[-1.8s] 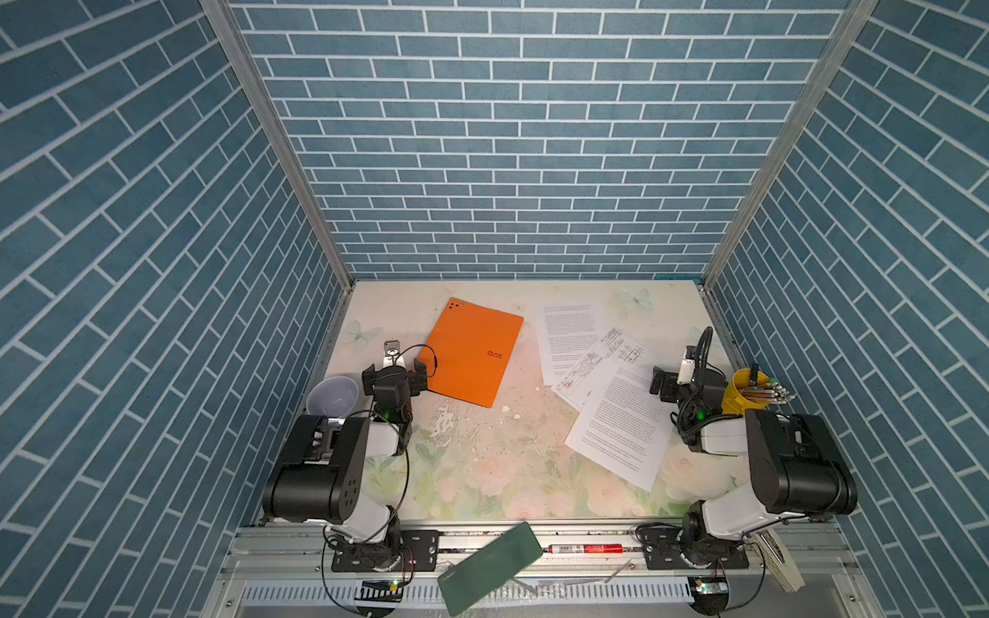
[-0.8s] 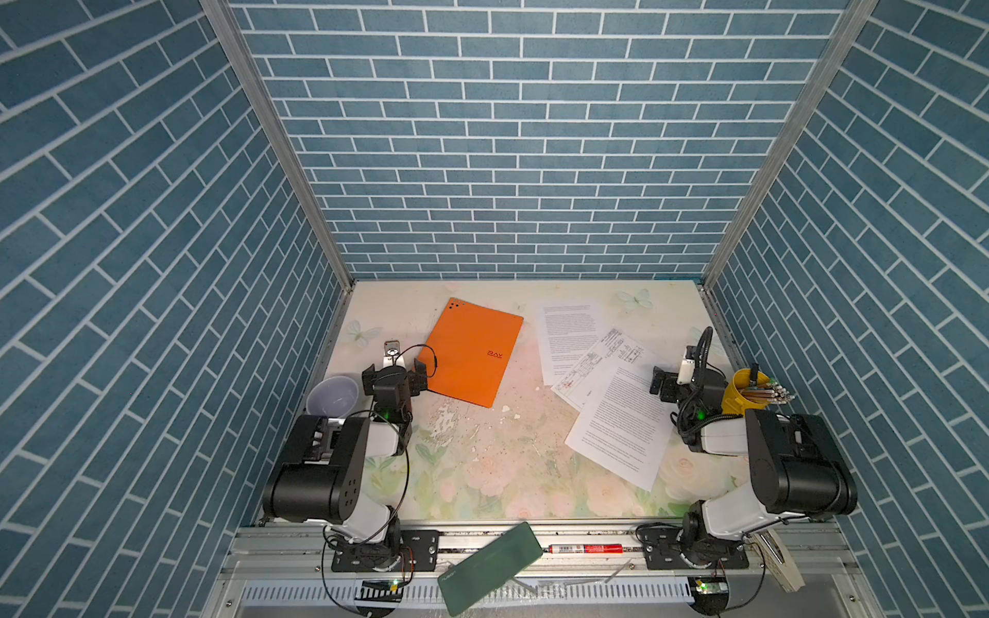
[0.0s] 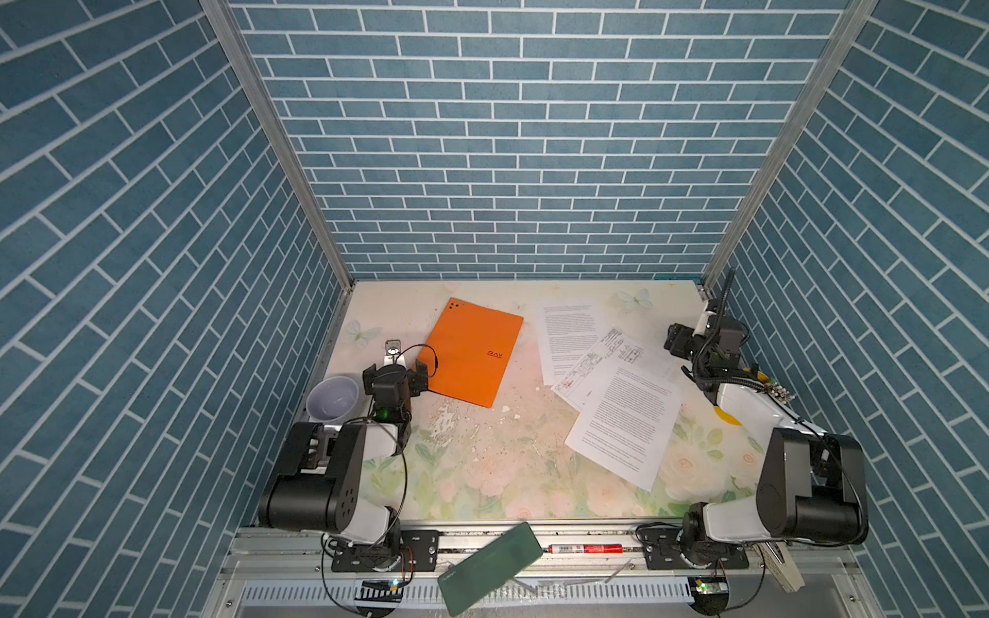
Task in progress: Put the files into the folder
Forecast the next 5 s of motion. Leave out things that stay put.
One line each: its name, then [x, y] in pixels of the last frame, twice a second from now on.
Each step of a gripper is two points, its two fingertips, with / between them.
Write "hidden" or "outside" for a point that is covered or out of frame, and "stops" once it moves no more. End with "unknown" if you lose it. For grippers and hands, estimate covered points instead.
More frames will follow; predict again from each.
orange folder with black interior: [468, 351] [468, 351] [468, 351] [468, 351] [470, 351] [476, 350] [480, 350] [483, 351] stops
robot's left gripper: [377, 365]/[416, 362] [386, 331]/[425, 325] [410, 360]/[445, 352] [411, 356]/[444, 347] [419, 358]/[449, 349] [430, 366]/[456, 356] [437, 374]/[462, 362] [440, 376]/[465, 365] [446, 380]/[471, 370] [446, 374]/[473, 367] [441, 373]/[476, 376]
robot's right gripper: [669, 328]/[696, 337] [614, 325]/[630, 336] [556, 330]/[569, 340] [523, 334]/[534, 343] [512, 343]/[523, 352] [511, 344]/[521, 353] [512, 344]/[522, 353] [515, 347]/[524, 354] [513, 345]/[518, 349] stops

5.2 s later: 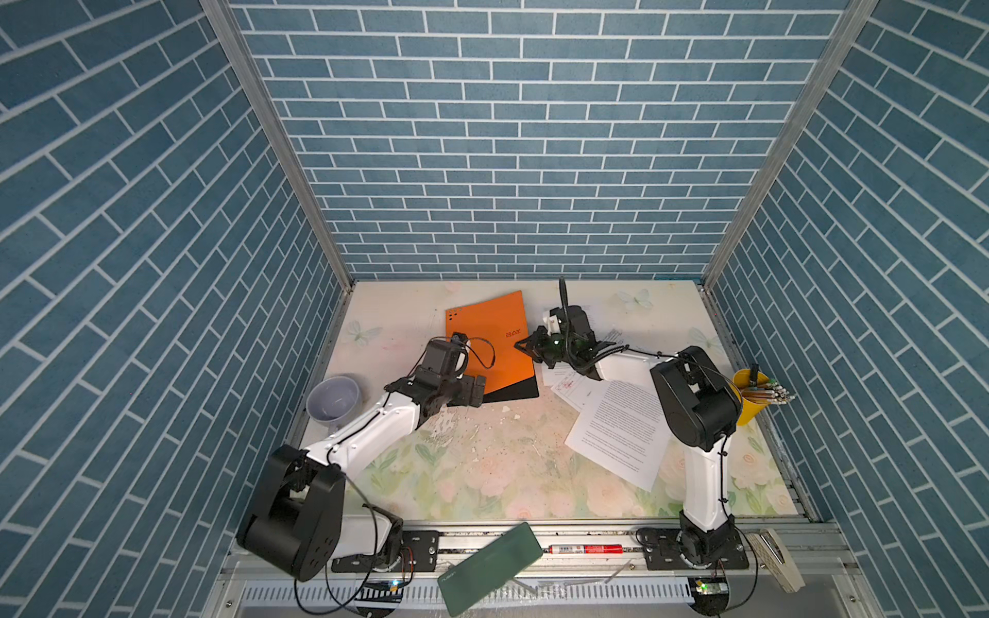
orange folder with black interior: [490, 349] [491, 348] [492, 347] [493, 346] [494, 346] [495, 346] [497, 346] [501, 344] [511, 345] [521, 350] [522, 350]
robot's left gripper: [447, 376]/[483, 385] [468, 386]/[501, 409] [473, 384]/[503, 409] [476, 376]/[499, 395] [478, 371]/[497, 385] [483, 369]/[491, 375] [482, 368]/[484, 370] [482, 364]/[484, 365] stops
robot's right gripper: [516, 344]/[517, 345] [517, 342]/[518, 342] [517, 337]/[517, 337] [518, 336]/[518, 336] [518, 337]/[519, 337] [518, 338]/[518, 338] [515, 331]/[518, 336] [530, 317]/[537, 330] [552, 331]/[563, 346] [555, 345]/[568, 358] [559, 353]/[573, 366]

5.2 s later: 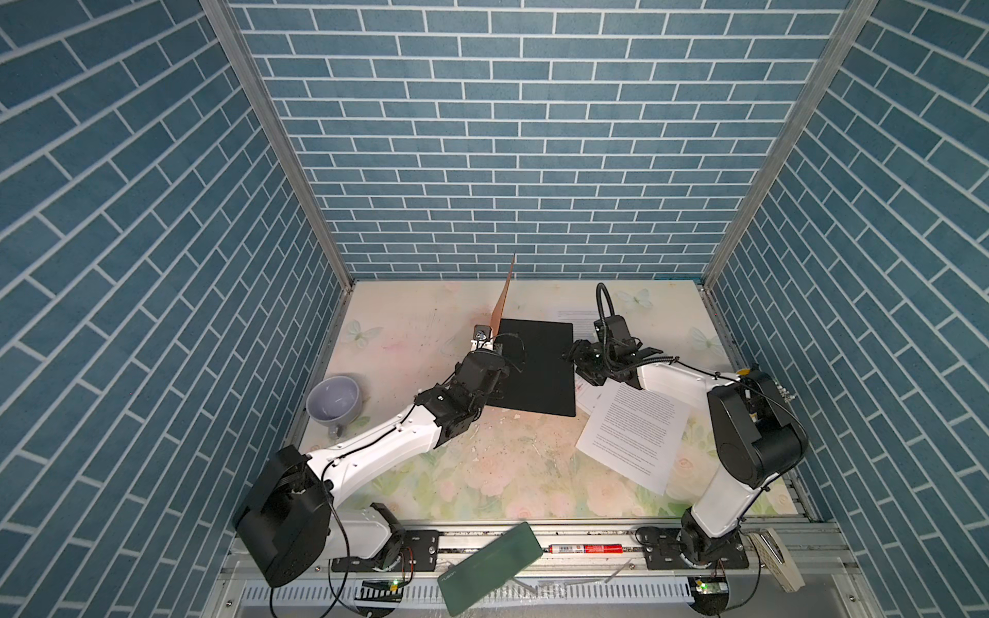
orange folder with black interior: [522, 351] [524, 351] [521, 352] [514, 353] [501, 357] [496, 364] stops
robot's left gripper: [488, 361]/[491, 362] [492, 369]/[496, 369] [489, 379]/[494, 378] [460, 384]/[483, 375] [436, 391]/[474, 374] [435, 386]/[473, 371] [456, 368]/[488, 360] [483, 367]/[504, 362] [490, 372]/[510, 367] [495, 373]/[514, 368] [498, 374]/[517, 368]
robot's right gripper: [562, 356]/[576, 369] [564, 359]/[580, 372] [565, 366]/[580, 378] [568, 370]/[584, 382] [568, 370]/[584, 382] [570, 369]/[586, 382] [572, 369]/[588, 381] [582, 365]/[600, 378] [575, 354]/[594, 365] [571, 353]/[589, 363] [570, 348]/[588, 358]

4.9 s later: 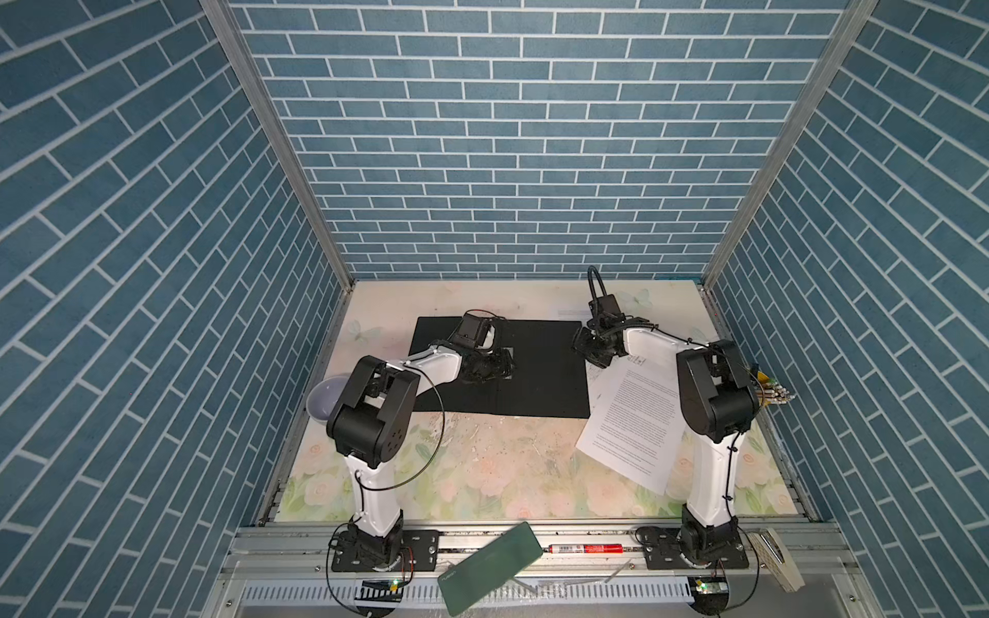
robot's left gripper: [498, 373]/[516, 368] [501, 376]/[518, 371] [506, 378]/[523, 373] [505, 373]/[525, 367] [494, 357]/[508, 352] stops
robot's right gripper: [570, 348]/[588, 358] [565, 344]/[583, 354] [565, 339]/[582, 349] [565, 338]/[582, 348] [559, 329]/[572, 341] [528, 340]/[536, 348] [521, 357]/[527, 362] [515, 364]/[520, 369] [511, 376]/[515, 379] stops

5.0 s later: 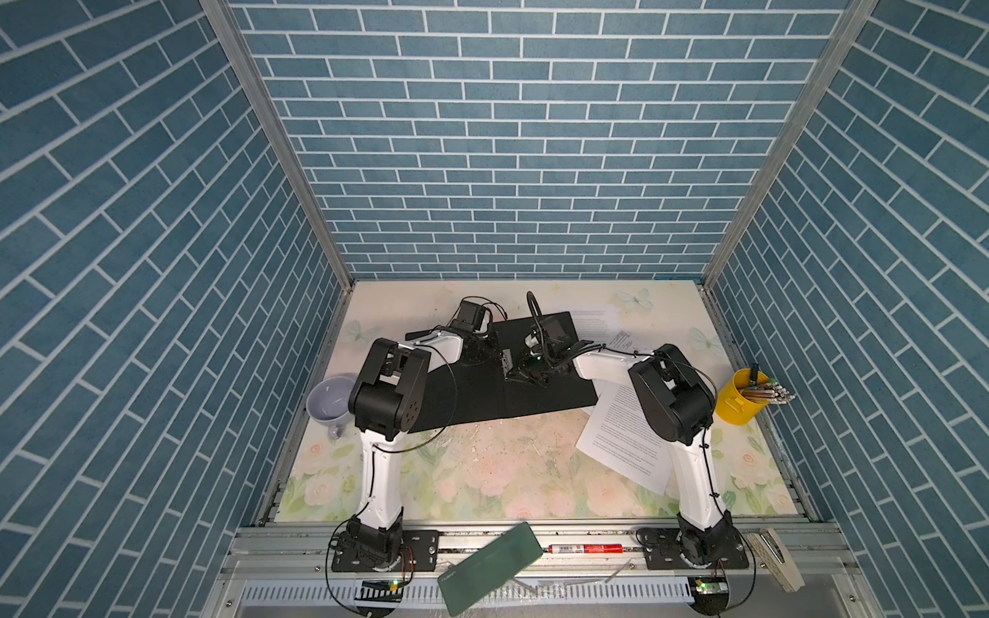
robot's left gripper: [499, 354]/[501, 353] [499, 354]/[502, 353] [499, 354]/[502, 353] [500, 354]/[503, 353] [501, 354]/[503, 354] [504, 355]/[506, 354] [503, 355]/[505, 354] [497, 350]/[499, 349] [492, 348]/[500, 342] [483, 342]/[500, 324] [487, 361]/[505, 337]
robot's right gripper: [506, 376]/[508, 377] [505, 375]/[505, 376] [506, 376]/[506, 376] [508, 377]/[509, 378] [511, 378]/[511, 378] [513, 375]/[513, 375] [509, 365]/[514, 368] [535, 363]/[543, 368] [542, 368]/[551, 373] stops

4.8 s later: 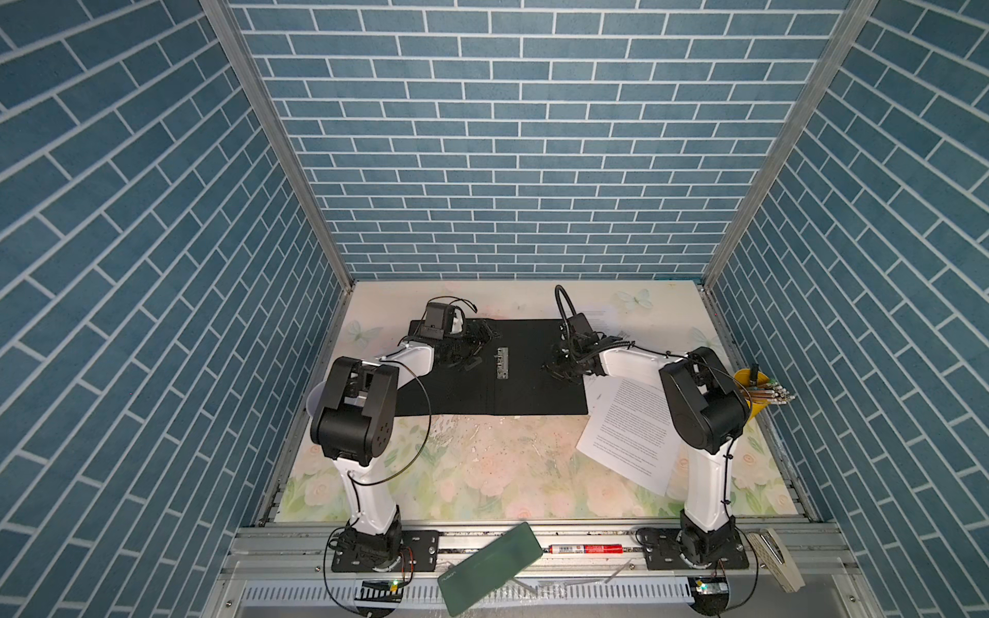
robot's left gripper: [482, 358]/[501, 334] [498, 360]/[514, 335] [503, 344]/[517, 319] [500, 330]/[514, 306] [495, 330]/[516, 309] [526, 356]/[555, 342] [550, 396]/[584, 389] [562, 421]/[597, 418] [573, 425]/[609, 424] [578, 429]/[615, 428] [584, 433]/[619, 433]
robot's right gripper: [542, 367]/[552, 372] [542, 367]/[552, 372] [542, 367]/[552, 372] [542, 367]/[552, 372] [549, 359]/[570, 368] [586, 373]/[616, 384] [621, 405]/[653, 420] [641, 424]/[674, 443] [654, 434]/[685, 459] [650, 440]/[679, 466] [649, 435]/[675, 460]

